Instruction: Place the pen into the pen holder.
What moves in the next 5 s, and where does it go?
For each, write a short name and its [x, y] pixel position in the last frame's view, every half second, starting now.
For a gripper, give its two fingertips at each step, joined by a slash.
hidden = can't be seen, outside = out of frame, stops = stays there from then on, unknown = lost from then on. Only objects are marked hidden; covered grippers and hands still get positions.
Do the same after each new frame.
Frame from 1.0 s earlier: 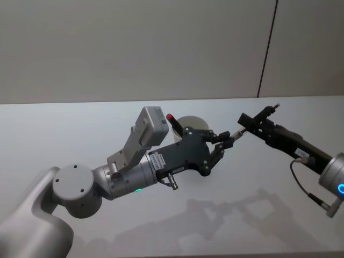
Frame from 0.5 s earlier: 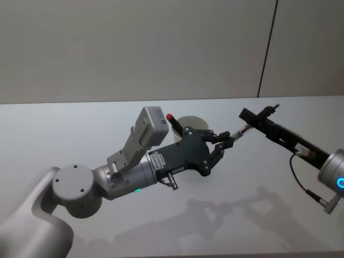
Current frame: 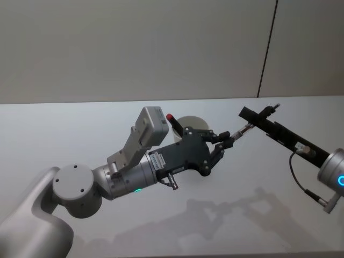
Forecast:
black and clear ballpoint pen: [249, 127] [249, 127] [249, 127] [248, 127] [248, 125] [248, 123] [248, 121] [246, 110] [235, 102] [224, 99] [217, 103]
robot's left gripper: [227, 136]/[230, 140] [227, 136]/[230, 140] [227, 136]/[230, 140] [227, 136]/[230, 140] [227, 136]/[230, 140] [226, 129]/[236, 146] [221, 122]/[240, 154] stops
robot's right gripper: [242, 112]/[260, 123] [242, 108]/[258, 120] [244, 108]/[258, 119] [250, 109]/[258, 114] [257, 110]/[259, 112] [257, 109]/[260, 110] [259, 103]/[262, 104] [253, 94]/[256, 93] [240, 86]/[242, 84] [228, 83]/[230, 81] [220, 85]/[223, 83]

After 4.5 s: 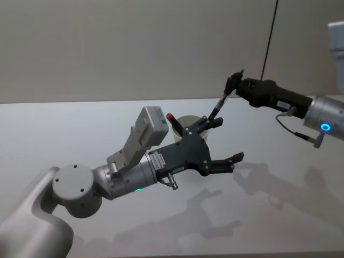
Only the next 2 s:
black and clear ballpoint pen: [224, 99] [217, 103] [210, 106] [204, 112] [198, 121]
robot's right gripper: [228, 83]/[230, 81] [220, 85]/[223, 83] [214, 86]/[216, 84] [203, 96]/[208, 93] [194, 104]/[207, 94]

